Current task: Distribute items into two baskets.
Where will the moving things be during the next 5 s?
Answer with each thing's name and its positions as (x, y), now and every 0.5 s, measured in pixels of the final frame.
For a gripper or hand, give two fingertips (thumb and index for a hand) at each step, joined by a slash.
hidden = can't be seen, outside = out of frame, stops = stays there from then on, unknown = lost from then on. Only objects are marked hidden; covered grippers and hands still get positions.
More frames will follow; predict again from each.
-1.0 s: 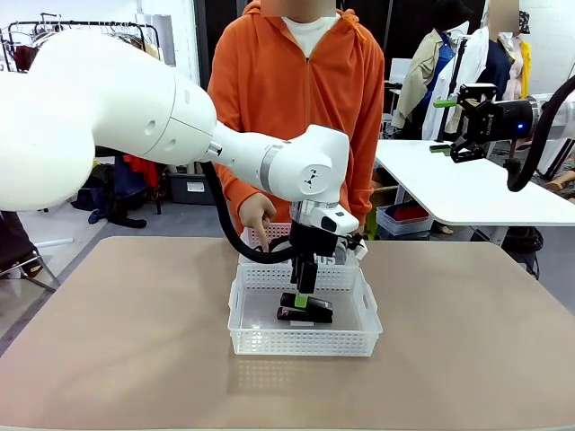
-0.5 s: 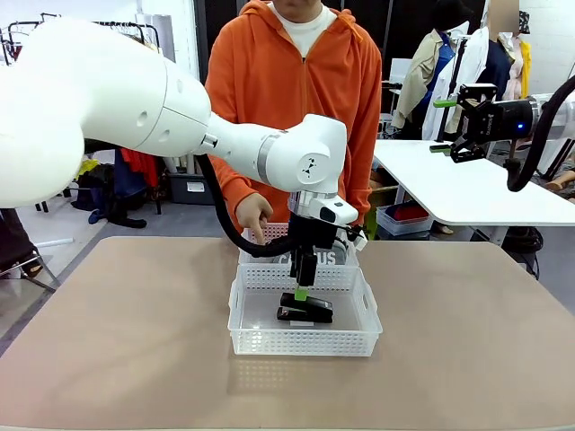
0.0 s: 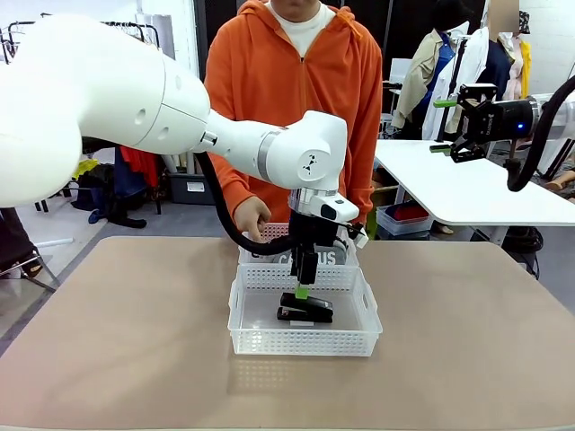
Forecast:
hand on the left: (261, 228)/(261, 245) (246, 226)/(244, 240) (231, 224)/(227, 235) (221, 226)/(216, 233) (230, 239)/(224, 244) stops
robot's left gripper: (302, 296)/(298, 275) (303, 297)/(299, 276) (299, 278)/(288, 265) (281, 243)/(259, 245) (281, 242)/(258, 246) (266, 211)/(238, 231) (230, 158)/(213, 194) (202, 121)/(197, 163) (191, 101)/(190, 146) stops

